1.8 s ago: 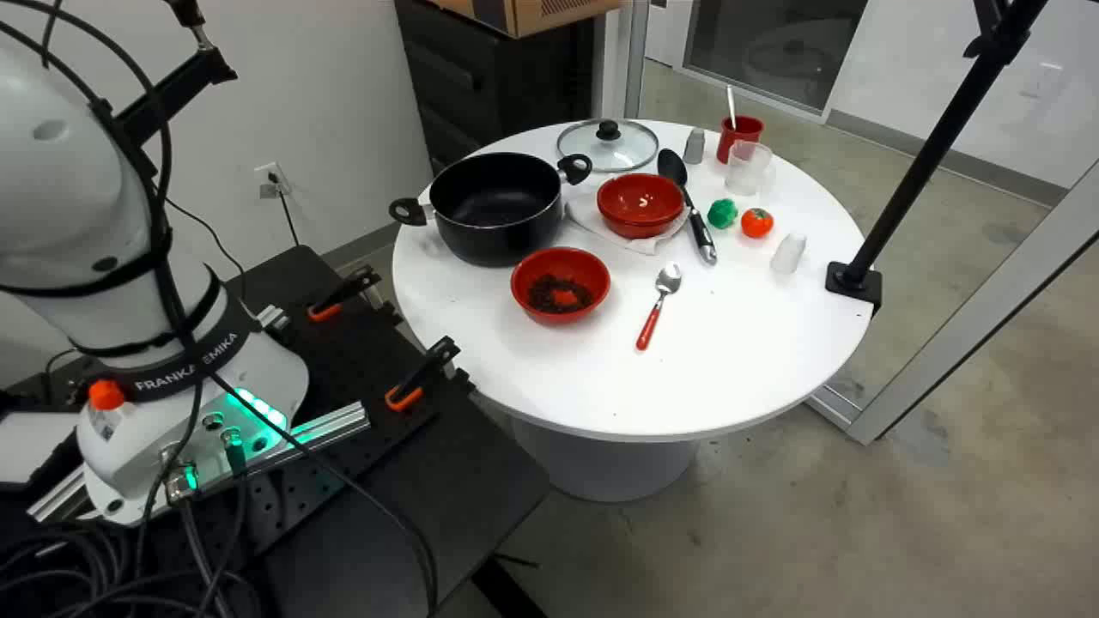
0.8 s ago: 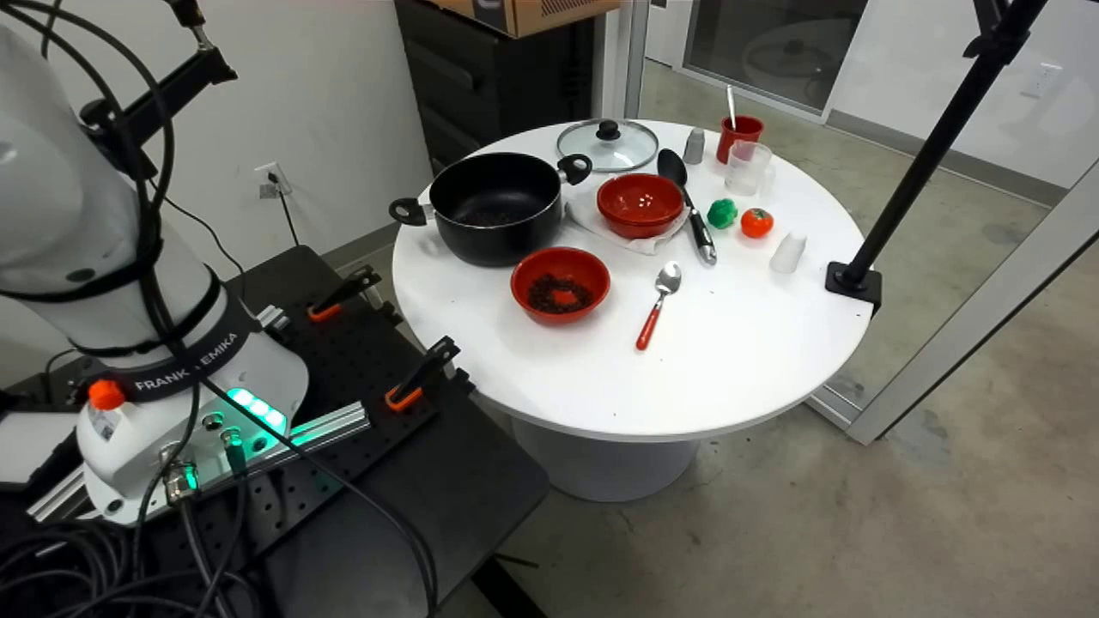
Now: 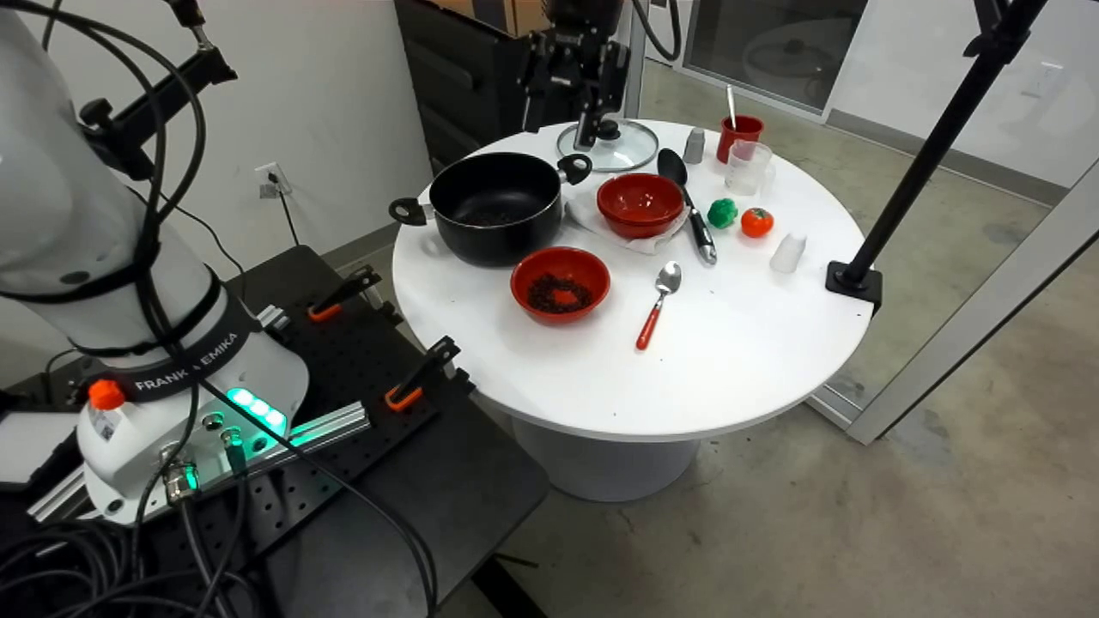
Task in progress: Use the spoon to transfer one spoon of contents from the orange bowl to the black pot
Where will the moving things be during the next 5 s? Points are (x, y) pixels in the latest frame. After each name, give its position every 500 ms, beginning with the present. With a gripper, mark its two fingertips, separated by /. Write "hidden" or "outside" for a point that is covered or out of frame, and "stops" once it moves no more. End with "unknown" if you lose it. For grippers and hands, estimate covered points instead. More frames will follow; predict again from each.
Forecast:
gripper: (583, 153)/(535, 137) (632, 177)/(569, 176) (720, 192)/(647, 201) (732, 198)/(658, 207) (715, 207)/(643, 215) (695, 265)/(628, 259) (694, 296)/(631, 288) (684, 308)/(625, 300) (676, 322)/(619, 315) (674, 336)/(619, 328) (666, 346)/(634, 341)

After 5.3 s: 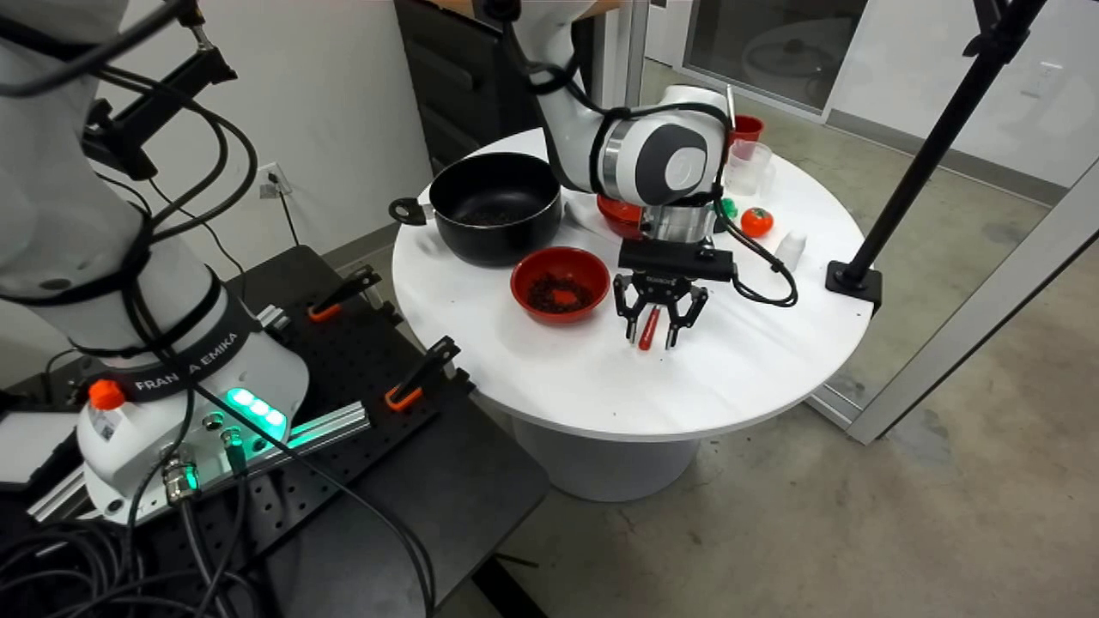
metal spoon with orange handle: (659, 304) (660, 303) (662, 301) (670, 289) (681, 258) (659, 231) (618, 227) (584, 245) (563, 258) (563, 263) (563, 268)
gripper: (666, 348)/(634, 342) (666, 349)/(630, 344) (657, 344)/(645, 342) (665, 330)/(653, 327) (683, 294)/(670, 292) (681, 255)/(666, 256) (626, 247)/(612, 251) (591, 261)/(578, 266) (599, 270)/(586, 277) stops

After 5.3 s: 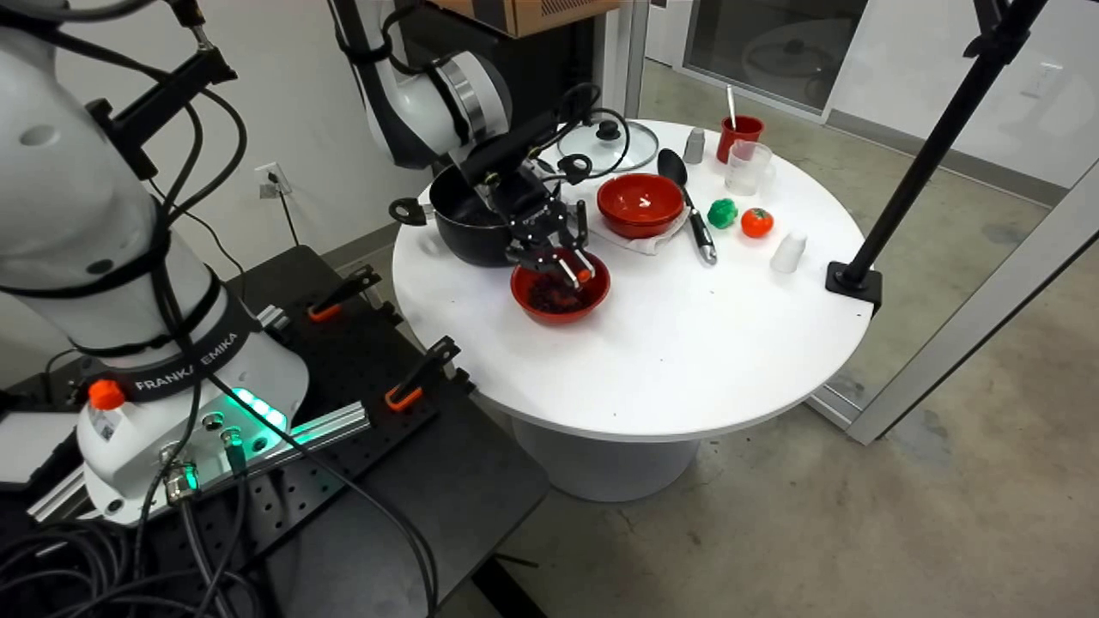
metal spoon with orange handle: (563, 271) (559, 275) (555, 279) (550, 277) (560, 278) (565, 280) (564, 281) (558, 281) (552, 280) (544, 281) (535, 283)
gripper: (593, 273)/(582, 281) (588, 291)/(576, 298) (585, 290)/(574, 297) (578, 285)/(567, 292) (589, 286)/(578, 293) (597, 283)/(585, 291) (589, 273)/(577, 281) (580, 265)/(569, 273) (570, 263)/(560, 272) (562, 266)/(552, 275) (557, 277)/(547, 284)

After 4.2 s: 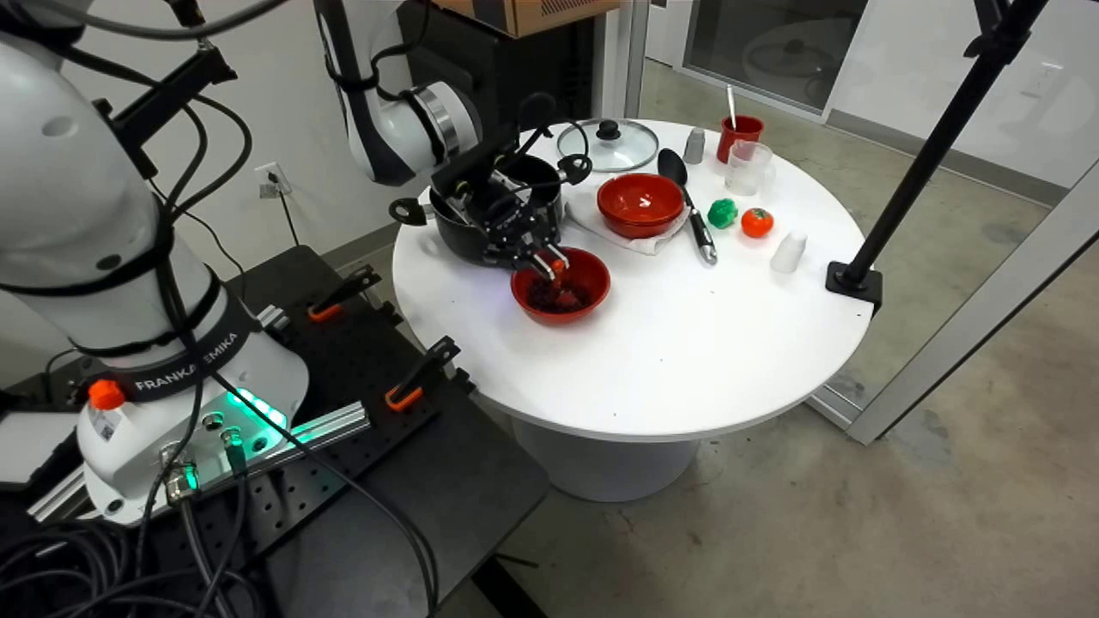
metal spoon with orange handle: (549, 280) (541, 282) (532, 285) (527, 288) (531, 286) (532, 285) (535, 283) (539, 285) (543, 287) (546, 288) (545, 280)
orange bowl with dark beans: (560, 285) (553, 285) (545, 284) (537, 284) (532, 285) (532, 285) (528, 280) (531, 282) (534, 287) stops
gripper: (567, 264)/(557, 272) (560, 269)/(550, 277) (555, 284)/(545, 291) (554, 300)/(542, 305) (560, 302)/(548, 306) (563, 303)/(551, 307) (564, 302)/(554, 305) (570, 307)/(559, 310) (576, 319)/(564, 322) (576, 312)/(564, 315) (577, 302)/(565, 306)

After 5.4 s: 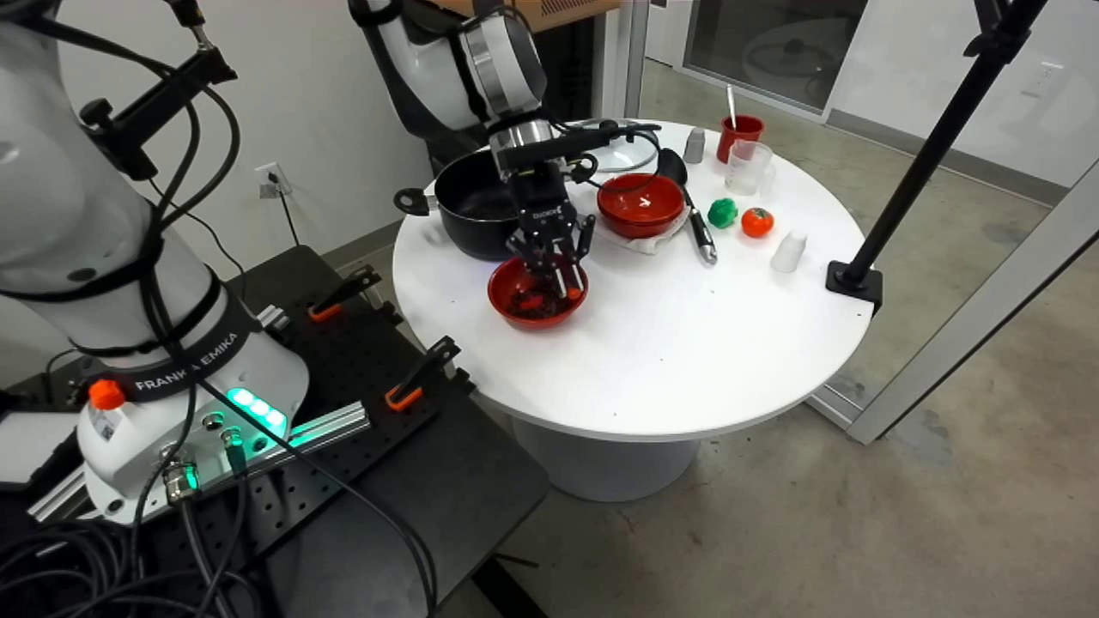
metal spoon with orange handle: (548, 268) (554, 247) (554, 231) (550, 216) (540, 199) (520, 183) (513, 180) (515, 193) (499, 182) (495, 173) (525, 176)
gripper: (581, 290)/(569, 294) (589, 268)/(577, 273) (589, 252)/(577, 257) (585, 232)/(574, 237) (579, 214)/(568, 219) (551, 184)/(540, 190) (537, 175)/(526, 181) (532, 184)/(521, 190) (508, 166)/(498, 174) (494, 151)/(485, 159) (525, 167)/(514, 174)

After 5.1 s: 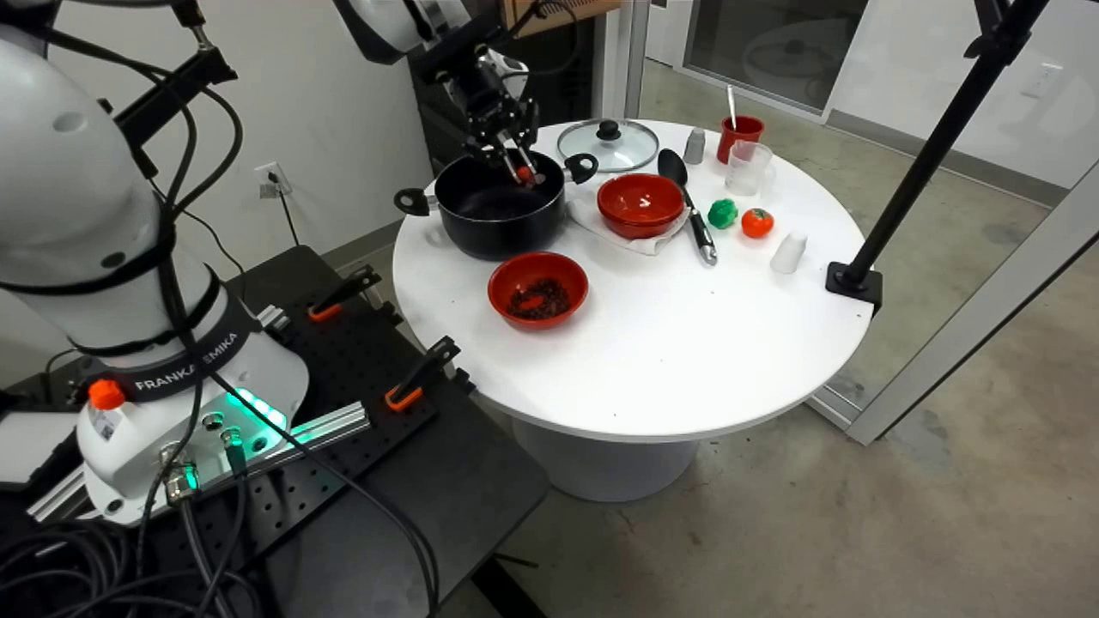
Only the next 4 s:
metal spoon with orange handle: (531, 177) (582, 194) (635, 242) (630, 265) (629, 277) (629, 287) (629, 297) stops
gripper: (534, 171)/(523, 178) (603, 210)/(590, 214) (647, 274)/(632, 275) (636, 300)/(623, 299) (631, 318)/(619, 317) (627, 331)/(615, 330) (630, 334)/(615, 331) (645, 333)/(602, 327) (681, 308)/(626, 300)

